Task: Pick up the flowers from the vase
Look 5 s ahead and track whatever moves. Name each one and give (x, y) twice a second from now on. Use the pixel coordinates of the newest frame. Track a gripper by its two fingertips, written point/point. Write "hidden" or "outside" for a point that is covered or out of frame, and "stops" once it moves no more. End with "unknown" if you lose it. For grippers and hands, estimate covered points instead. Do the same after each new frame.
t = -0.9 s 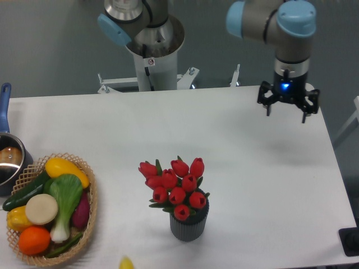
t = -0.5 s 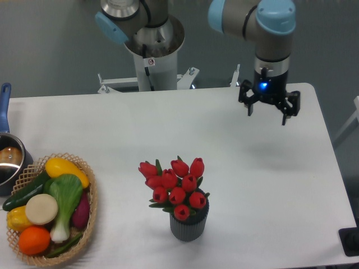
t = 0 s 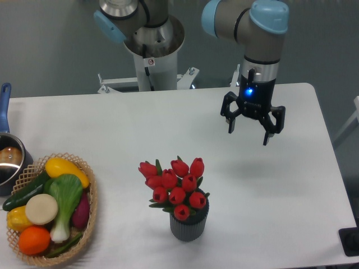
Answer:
red tulip bouquet: (176, 189) (176, 189) (176, 189) (176, 189) (176, 189) (176, 188) (177, 184) (187, 182) (192, 178) (194, 173) (199, 161)
dark gray ribbed vase: (189, 216) (189, 216) (189, 216) (189, 216) (186, 213) (183, 211) (182, 210) stops
gripper: (264, 144)/(231, 133) (237, 167)/(206, 152) (215, 181)/(185, 161) (215, 194)/(185, 172) (204, 198)/(175, 175) (185, 193)/(185, 193) (185, 186)/(185, 186) (195, 186)/(195, 186) (200, 184)/(200, 184) (199, 179)/(199, 179) (199, 169)/(199, 169)

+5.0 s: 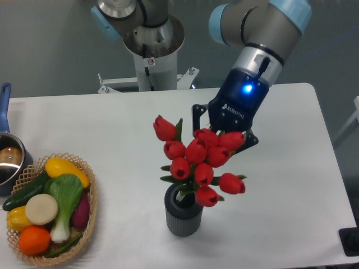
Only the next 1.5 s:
red tulip bouquet: (199, 161) (213, 146) (242, 132) (277, 137)
gripper: (199, 169)/(199, 169) (211, 155)/(211, 155) (240, 138)/(240, 138) (284, 141)/(284, 141)

